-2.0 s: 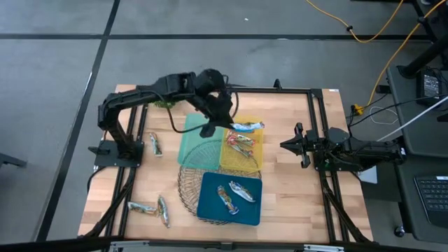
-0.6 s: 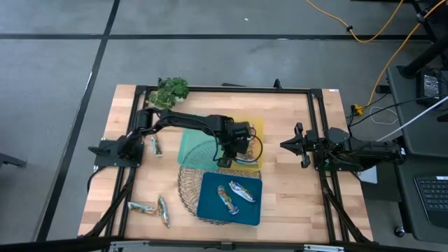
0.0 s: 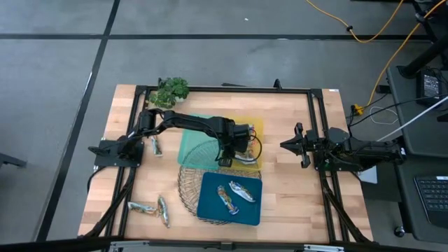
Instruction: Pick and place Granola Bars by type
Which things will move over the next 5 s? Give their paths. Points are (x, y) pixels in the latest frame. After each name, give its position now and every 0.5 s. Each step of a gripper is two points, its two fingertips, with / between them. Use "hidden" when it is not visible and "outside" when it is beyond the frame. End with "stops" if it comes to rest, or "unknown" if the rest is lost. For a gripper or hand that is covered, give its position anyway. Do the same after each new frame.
robot's left gripper: (234, 154)/(233, 157) (237, 144)/(236, 151) (231, 124)/(232, 132) (201, 115)/(203, 122) (176, 113)/(179, 118) (156, 125)/(160, 128) (151, 133)/(158, 135) (151, 134)/(161, 137) (150, 135)/(160, 138) (154, 137)/(160, 140) (155, 138)/(157, 139)

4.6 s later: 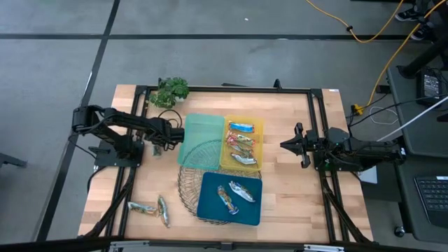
brown and blue granola bar: (156, 144) (158, 140) (161, 137) (167, 132) (175, 127) (182, 123) (187, 121) (190, 107) (202, 106) (202, 116) (201, 128)
robot's left gripper: (154, 137)/(159, 140) (156, 138)/(158, 139) (162, 133)/(164, 134) (168, 120)/(169, 121) (171, 112)/(172, 113) (187, 114)/(188, 116) (190, 114)/(190, 116) (194, 96)/(194, 98) (207, 96)/(208, 98) (210, 115)/(211, 117) (206, 126)/(207, 127)

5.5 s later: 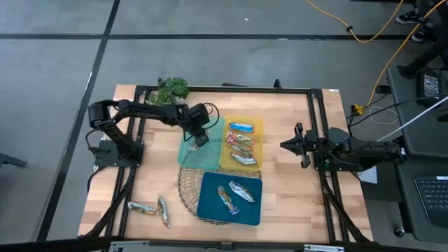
robot's left gripper: (205, 133)/(206, 135) (206, 134)/(207, 138) (210, 129)/(211, 133) (200, 120)/(201, 126) (184, 133)/(183, 140) (173, 163)/(169, 170) (165, 181)/(161, 187) (162, 197)/(161, 203) (150, 199)/(151, 206) (140, 202)/(142, 211) (137, 204)/(141, 216)

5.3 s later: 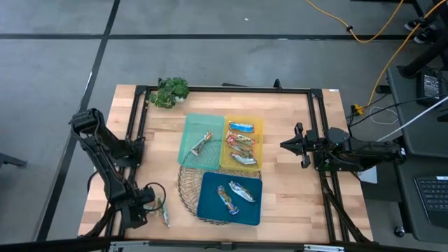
brown and silver granola bar: (143, 209) (143, 209) (143, 209) (143, 212) (148, 214) (163, 207) (173, 187) (186, 158) (198, 136) (201, 125) (202, 124)
robot's left gripper: (139, 203)/(142, 215) (140, 205)/(143, 214) (142, 211)/(143, 215) (141, 219)/(142, 222) (149, 224)/(150, 227) (169, 213)/(169, 216) (180, 188)/(179, 191) (192, 160)/(192, 163) (201, 134)/(202, 136) (205, 126)/(206, 128) (201, 120)/(202, 122)

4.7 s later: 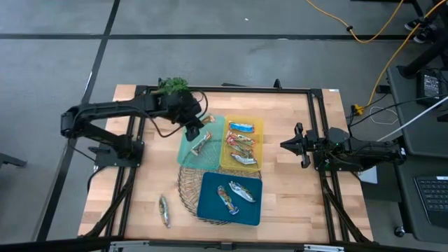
robot's left gripper: (203, 124)/(203, 126) (202, 123)/(203, 124) (201, 129)/(202, 131) (202, 128)/(203, 130) (201, 126)/(203, 130) (204, 125)/(205, 130) (198, 150)/(197, 155) (182, 183)/(180, 189) (168, 195)/(169, 199) (168, 200)/(171, 202) (169, 216)/(172, 218)

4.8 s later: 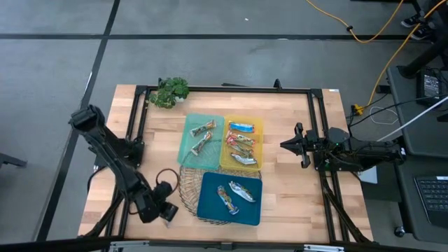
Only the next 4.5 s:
silver and green granola bar: (164, 211) (164, 211) (164, 211) (163, 211) (162, 209) (161, 212) (165, 209) (167, 203) (170, 194) (177, 172)
robot's left gripper: (170, 212)/(173, 214) (162, 206)/(166, 208) (156, 203)/(165, 209) (160, 196)/(169, 203) (159, 198)/(163, 200) (160, 201)/(162, 202) (168, 198)/(170, 199) (171, 189)/(171, 191) (175, 180)/(174, 183) (181, 158)/(181, 161)

